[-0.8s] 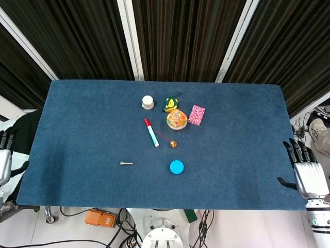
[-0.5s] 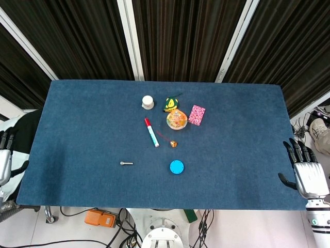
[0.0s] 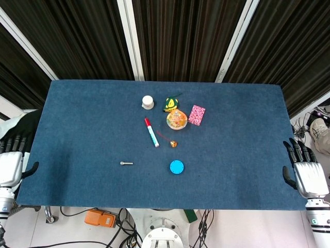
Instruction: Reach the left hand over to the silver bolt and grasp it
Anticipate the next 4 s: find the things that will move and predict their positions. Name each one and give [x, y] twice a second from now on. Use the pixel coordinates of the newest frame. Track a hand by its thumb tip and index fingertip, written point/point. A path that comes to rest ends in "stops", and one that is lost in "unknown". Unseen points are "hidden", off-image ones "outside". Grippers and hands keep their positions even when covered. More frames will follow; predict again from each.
silver bolt: [126, 163] [126, 163] [126, 163] [126, 163] [126, 163] [126, 163] [126, 163] [125, 160] [123, 156]
left robot hand: [38, 163]/[25, 137] [79, 165]/[79, 141] [108, 167]/[113, 148] [119, 168]/[123, 154] [122, 168]/[126, 157] [124, 167]/[127, 157] [124, 166]/[126, 159] [122, 162]/[124, 157] [120, 157]/[122, 152]

